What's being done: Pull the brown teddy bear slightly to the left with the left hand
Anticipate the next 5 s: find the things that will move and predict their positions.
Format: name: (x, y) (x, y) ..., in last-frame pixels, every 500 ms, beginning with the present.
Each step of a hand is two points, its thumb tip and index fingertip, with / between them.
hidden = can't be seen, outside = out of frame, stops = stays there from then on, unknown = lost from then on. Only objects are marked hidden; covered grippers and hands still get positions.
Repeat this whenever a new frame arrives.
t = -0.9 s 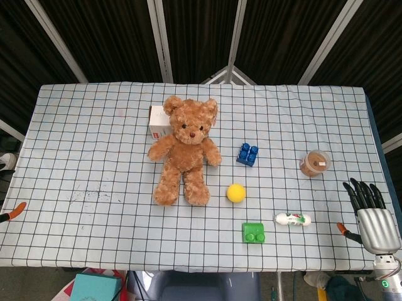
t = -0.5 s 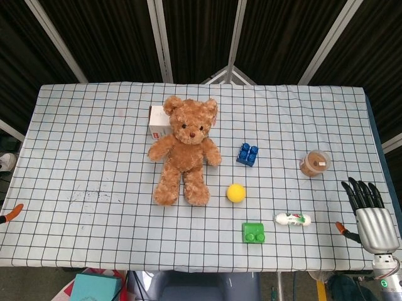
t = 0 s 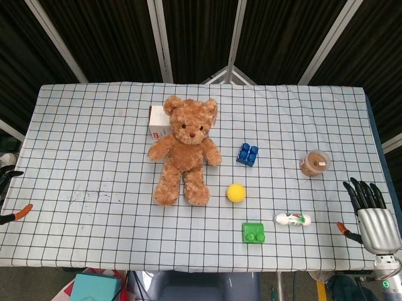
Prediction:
brown teddy bear: (185, 151) (185, 151) (185, 151) (185, 151) (185, 151) (188, 152) (185, 152) (182, 152) (176, 152) (174, 152) (182, 152)
left robot hand: (32, 204)/(15, 166) (73, 190)/(58, 147) (121, 168)/(111, 135) (151, 163)/(146, 134) (162, 163)/(157, 137) (167, 157)/(162, 139) (161, 152)/(156, 140) (158, 150)/(152, 139) (152, 150)/(146, 141) (152, 152)/(145, 143) (157, 149)/(151, 139)
right robot hand: (338, 223)/(344, 182) (340, 221)/(347, 181) (342, 221)/(349, 180) (343, 220)/(351, 179) stops

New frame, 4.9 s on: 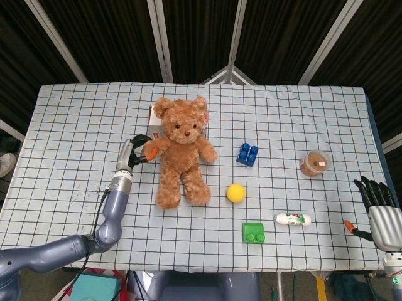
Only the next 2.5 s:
brown teddy bear: (182, 152) (179, 152) (175, 151) stops
left robot hand: (157, 149)/(151, 139) (155, 149)/(150, 139) (153, 146)/(147, 137) (151, 144)/(145, 135) (147, 145)/(139, 128) (115, 158)/(105, 134)

